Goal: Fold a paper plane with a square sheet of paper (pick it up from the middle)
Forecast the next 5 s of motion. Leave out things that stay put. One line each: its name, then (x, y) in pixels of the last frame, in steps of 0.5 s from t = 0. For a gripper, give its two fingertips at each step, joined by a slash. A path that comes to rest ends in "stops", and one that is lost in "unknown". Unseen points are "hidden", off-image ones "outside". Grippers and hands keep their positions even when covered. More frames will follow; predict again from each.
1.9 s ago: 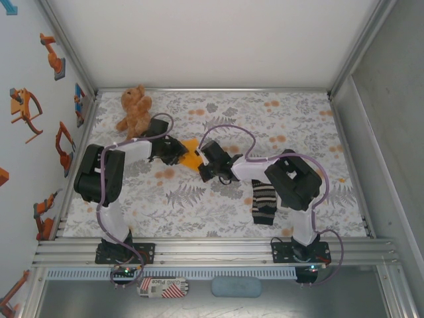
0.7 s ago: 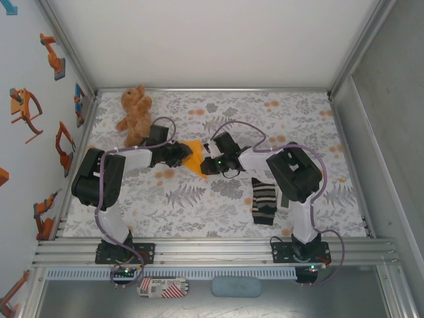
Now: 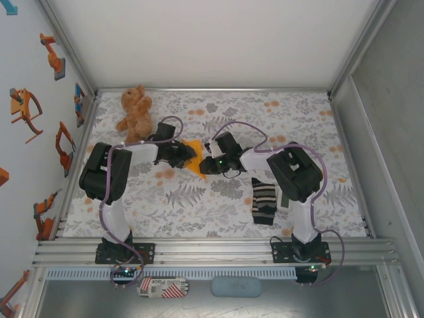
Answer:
robot's left gripper: (192, 162)/(196, 158) (191, 162)/(197, 158) (191, 162)/(197, 158) (191, 161)/(198, 156) (190, 146)/(193, 144) (196, 152)/(197, 151) (197, 154)/(198, 153) (196, 156)/(197, 156) stops

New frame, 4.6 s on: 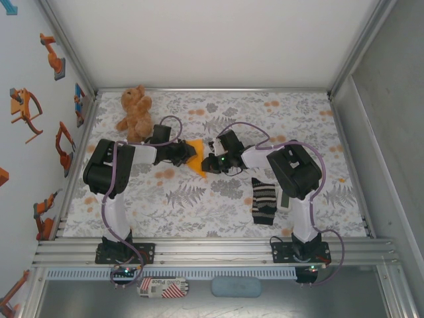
robot's left gripper: (197, 156)/(198, 155) (194, 157)/(196, 155) (191, 160)/(194, 157) (190, 160)/(196, 156) (189, 160)/(197, 157) (189, 160)/(197, 156) (189, 147)/(196, 142) (197, 152)/(198, 152) (198, 155)/(199, 154) stops

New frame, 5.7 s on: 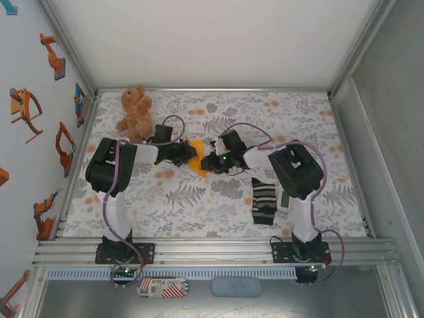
robot's right gripper: (200, 168)/(203, 169) (205, 159)/(209, 161) (203, 159)/(206, 161) (201, 161)/(203, 162) stops

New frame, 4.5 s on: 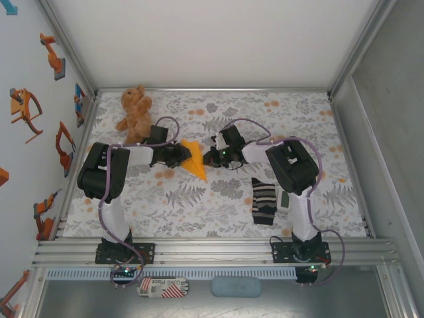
robot's left gripper: (190, 159)/(192, 157) (190, 159)/(192, 158) (190, 159)/(191, 158) (190, 159)/(191, 158) (189, 159)/(191, 158) (189, 159)/(191, 159) (189, 159)/(191, 159) (189, 159)/(190, 159) (188, 159)/(190, 158) (194, 146)/(194, 146) (195, 156)/(195, 156)
robot's right gripper: (202, 163)/(202, 163) (202, 164)/(202, 164) (202, 164)/(202, 164) (202, 163)/(202, 164) (203, 157)/(205, 158) (195, 163)/(195, 163) (196, 170)/(196, 170) stops

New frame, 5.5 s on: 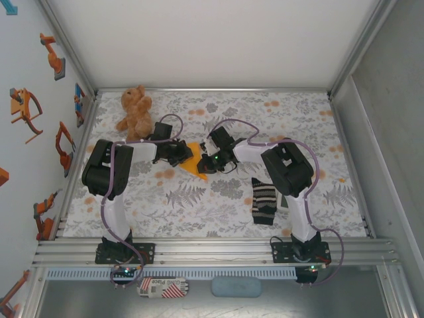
robot's left gripper: (192, 157)/(193, 157) (192, 157)/(193, 157) (193, 157)/(193, 156) (192, 157)/(193, 156) (192, 157)/(193, 157) (192, 157)/(193, 157) (192, 157)/(193, 157) (192, 157)/(193, 156) (194, 155)/(197, 153) (201, 165)/(201, 165) (199, 165)/(199, 165)
robot's right gripper: (197, 172)/(197, 172) (204, 153)/(204, 153) (196, 165)/(196, 165) (198, 169)/(198, 169) (200, 175)/(200, 175) (201, 178)/(201, 178) (202, 173)/(202, 173) (197, 168)/(198, 168) (201, 173)/(202, 173) (205, 178)/(206, 178) (206, 178)/(206, 178)

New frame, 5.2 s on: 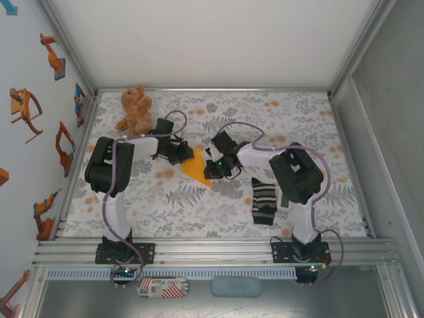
orange folded paper: (195, 166) (195, 165) (196, 164) (196, 163) (194, 164) (197, 136) (197, 122) (196, 118) (196, 116) (195, 115) (188, 116)
robot's left gripper: (193, 158)/(194, 158) (180, 149)/(181, 149) (178, 139)/(183, 137) (177, 158)/(186, 152) (178, 156)/(186, 149) (181, 141)/(188, 134) (192, 128)/(195, 124) (197, 127)/(199, 124) (198, 125)/(199, 123) (197, 125)/(197, 124) (190, 126)/(192, 126)
robot's right gripper: (206, 178)/(206, 178) (206, 178)/(206, 178) (205, 169)/(206, 169) (201, 158)/(205, 159) (198, 158)/(198, 158) (202, 132)/(202, 133) (200, 116)/(200, 116) (201, 111)/(201, 111) (203, 110)/(203, 110) (207, 112)/(209, 114) (234, 121)/(241, 124)

